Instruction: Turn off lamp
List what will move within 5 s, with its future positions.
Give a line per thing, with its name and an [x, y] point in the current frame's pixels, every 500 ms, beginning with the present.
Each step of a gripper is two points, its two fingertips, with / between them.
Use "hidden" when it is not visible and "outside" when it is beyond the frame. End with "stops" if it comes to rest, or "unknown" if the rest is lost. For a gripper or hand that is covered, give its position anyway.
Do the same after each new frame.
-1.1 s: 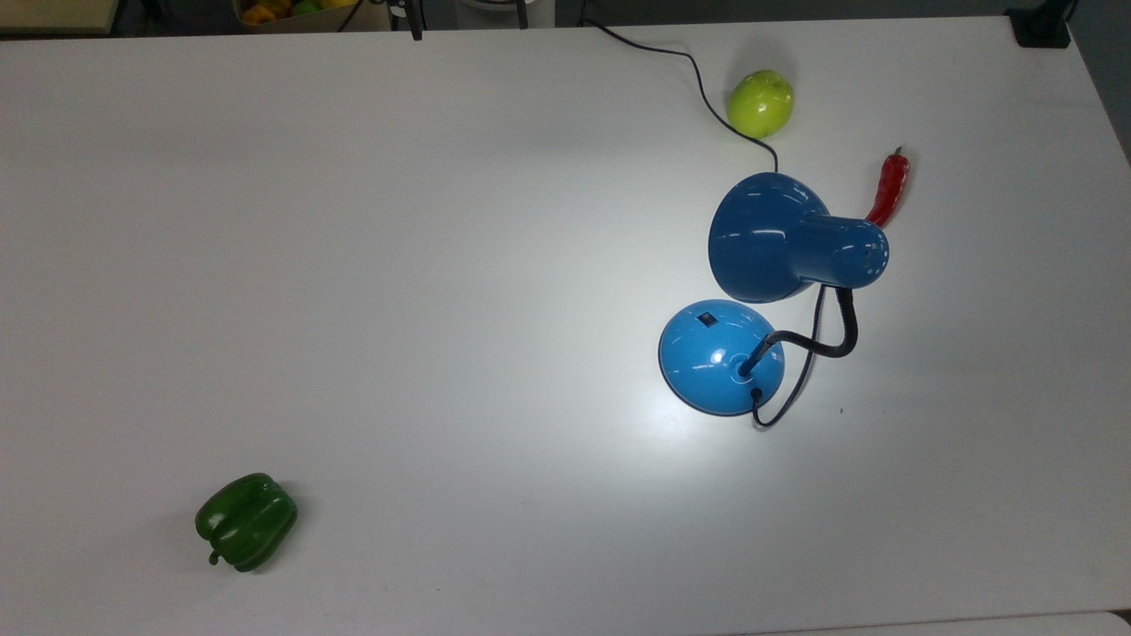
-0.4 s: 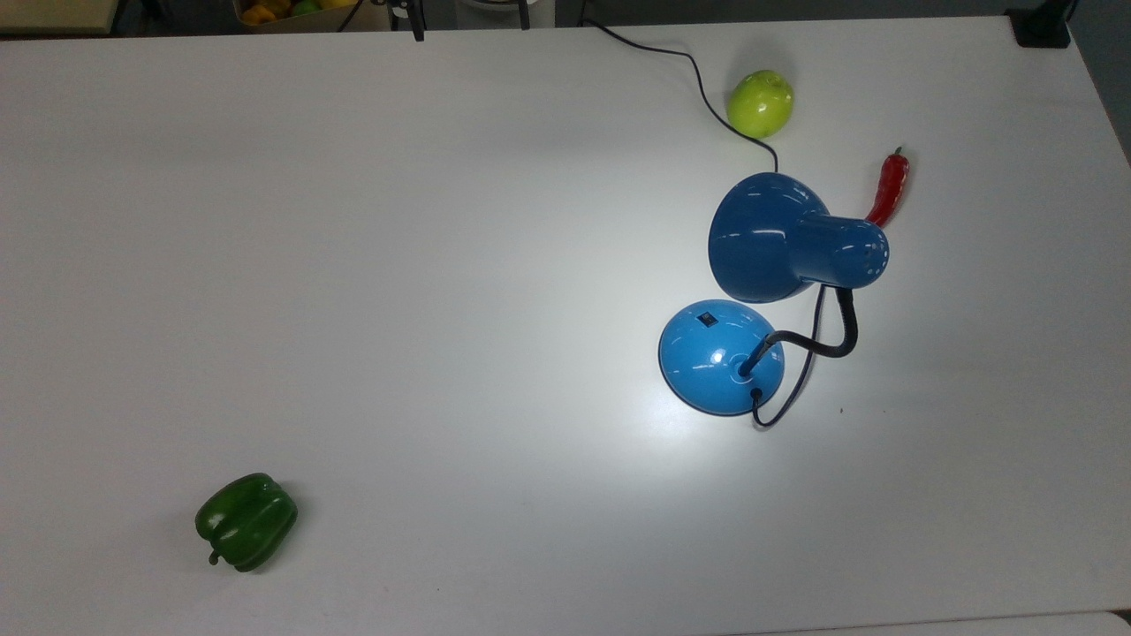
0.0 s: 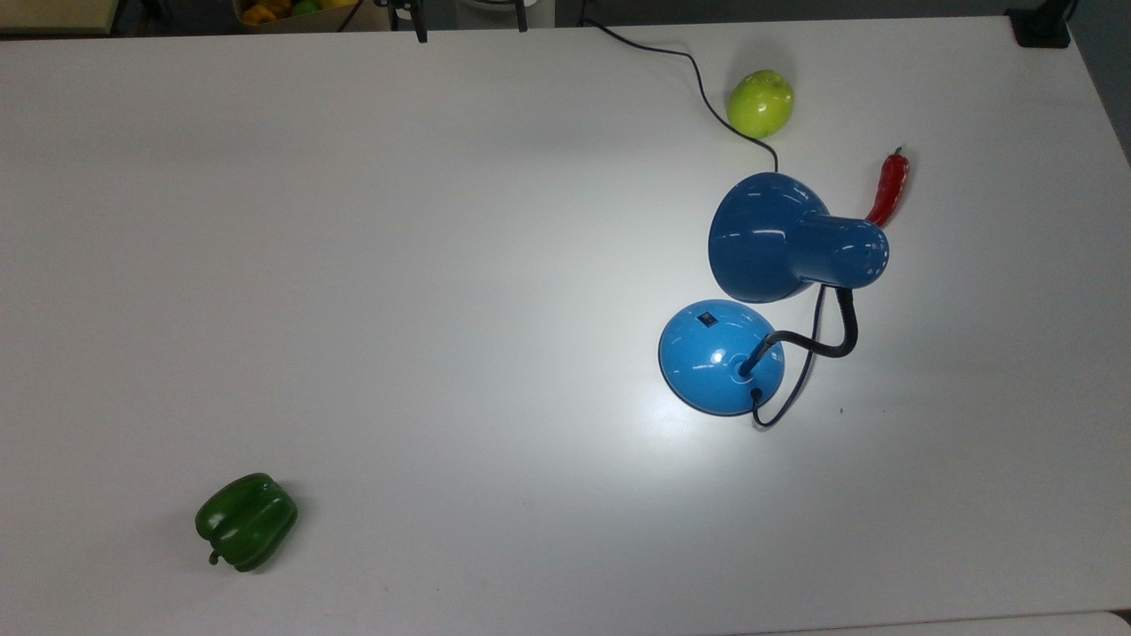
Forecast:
gripper: [434, 36]/[521, 28] [466, 47]/[504, 43] [491, 62]/[492, 62] [548, 110]/[549, 110] [599, 171]/[599, 171] [640, 223]/[640, 223] [663, 268]/[664, 268] [675, 294]/[676, 294] [691, 306]/[692, 305] [703, 319]/[704, 318] [705, 327]/[706, 327]

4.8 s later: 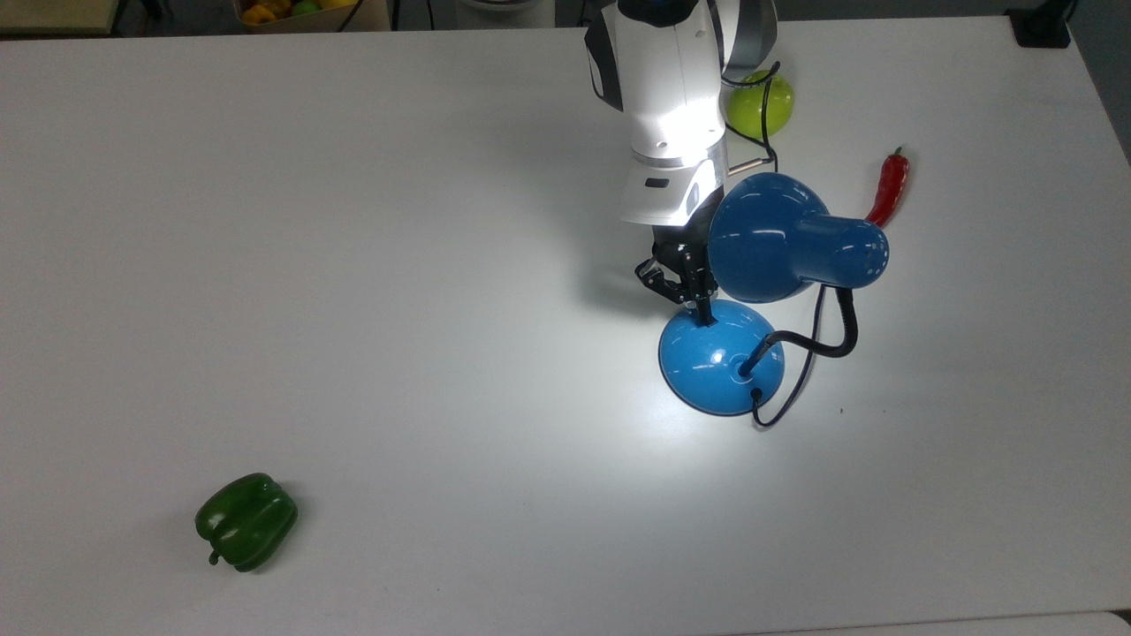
gripper: [704, 323]/[704, 323] [705, 328]/[705, 328] [704, 328]/[705, 328] [704, 326]/[704, 326] [699, 317]/[699, 316] [681, 294]/[682, 293] [640, 210]/[654, 205] [554, 103]/[627, 86] [478, 43]/[564, 36] [443, 49]/[533, 46] [395, 42]/[489, 35]

